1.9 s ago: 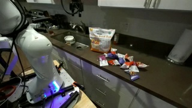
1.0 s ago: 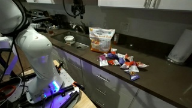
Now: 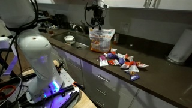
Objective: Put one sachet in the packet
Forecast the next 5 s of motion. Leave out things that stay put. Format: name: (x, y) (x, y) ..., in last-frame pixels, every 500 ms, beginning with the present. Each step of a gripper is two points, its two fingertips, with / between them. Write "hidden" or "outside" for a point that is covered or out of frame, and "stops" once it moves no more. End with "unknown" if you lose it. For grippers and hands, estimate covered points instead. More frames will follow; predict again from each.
purple and white sachet: (121, 59) (121, 59) (121, 59) (121, 59) (121, 59) (121, 59) (121, 59) (121, 59) (121, 58) (119, 52) (116, 40)
gripper: (100, 30)/(94, 29) (108, 36)/(102, 34) (111, 42)/(105, 39) (113, 42)/(107, 39) (119, 45)/(112, 43) (121, 55)/(114, 52) (123, 58)/(117, 55) (124, 58)/(119, 56) (122, 58)/(120, 57) (120, 52)/(119, 51) (116, 39)/(116, 39)

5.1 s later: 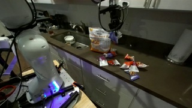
purple and white sachet: (115, 37) (111, 29) (105, 24) (100, 23) (98, 24) (98, 22) (98, 22) (98, 25) (98, 27) (98, 28) hidden
gripper: (116, 36)/(115, 36) (112, 28)/(111, 28) (106, 23)/(106, 23) (101, 22)/(101, 22) (99, 23)/(99, 23) (99, 21)/(98, 21) (99, 21)/(98, 21) (99, 22)/(98, 22) (99, 25)/(99, 24) (99, 27)/(99, 26) (102, 27)/(101, 27)

